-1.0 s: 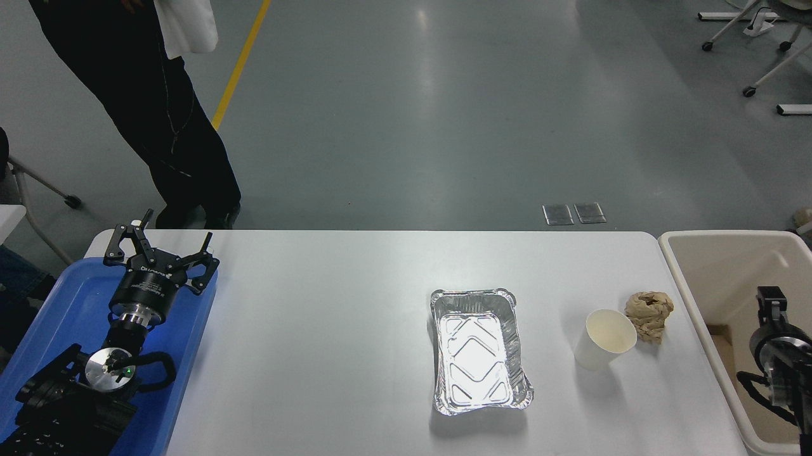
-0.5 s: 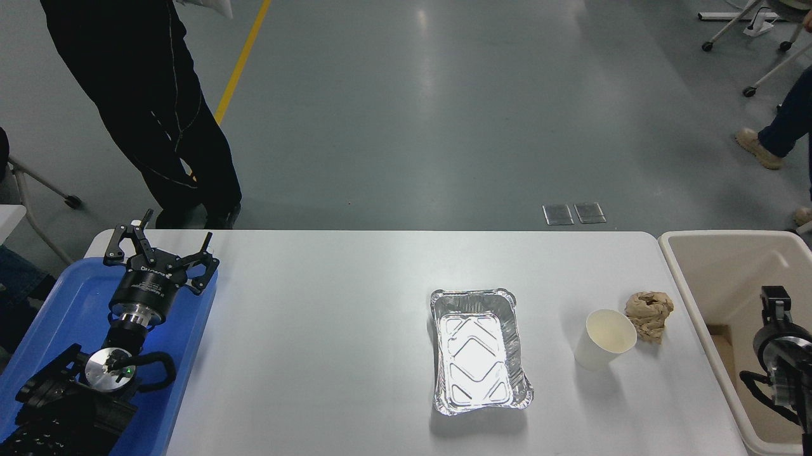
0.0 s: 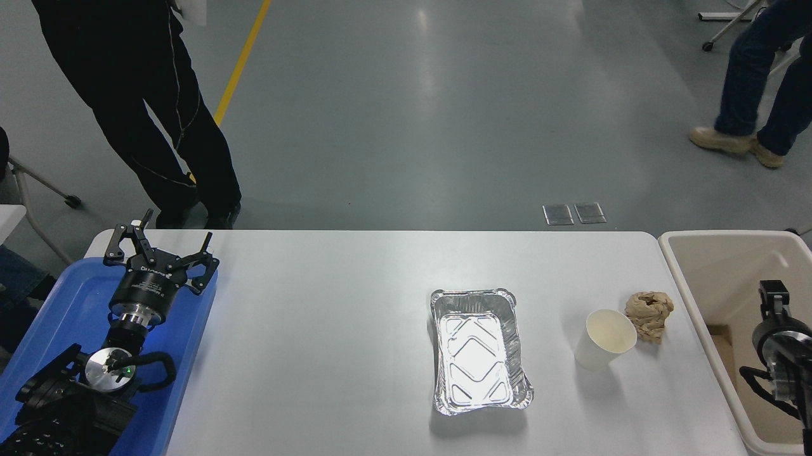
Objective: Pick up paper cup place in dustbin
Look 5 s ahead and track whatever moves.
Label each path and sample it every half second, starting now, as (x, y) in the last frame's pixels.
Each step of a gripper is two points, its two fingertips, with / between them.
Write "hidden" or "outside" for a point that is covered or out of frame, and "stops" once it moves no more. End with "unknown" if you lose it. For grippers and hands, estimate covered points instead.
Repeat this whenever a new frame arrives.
white paper cup: (604, 339) (604, 339) (604, 339) (604, 339) (604, 339) (604, 339) (604, 339) (604, 339) (604, 339) (608, 335) (612, 316)
robot's right gripper: (763, 291)/(772, 339) (748, 261)/(769, 307) (681, 202)/(721, 235) (577, 223)/(630, 241) (559, 238)/(625, 248) (566, 253)/(634, 259) (593, 275)/(651, 287) (606, 315)/(659, 327) (618, 337)/(659, 345) (636, 345)/(636, 345) (626, 331)/(626, 331)

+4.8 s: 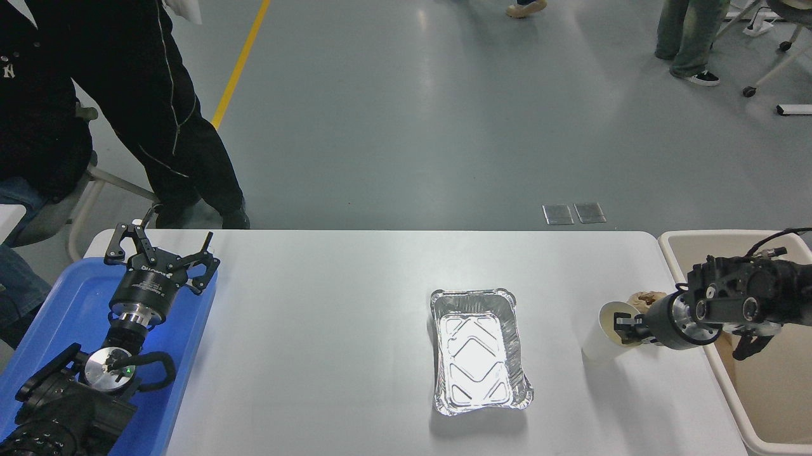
white paper cup: (612, 331) (613, 292) (630, 236) (653, 187) (705, 183) (760, 220) (786, 268) (788, 297) hidden hidden hidden
robot's right gripper: (629, 340)/(629, 340) (631, 308)/(631, 308) (644, 241)/(644, 241) (664, 202)/(664, 202) (716, 186)/(716, 186) (775, 228)/(775, 228) outside outside (780, 319)/outside (784, 307)/outside (716, 240)/(758, 274)

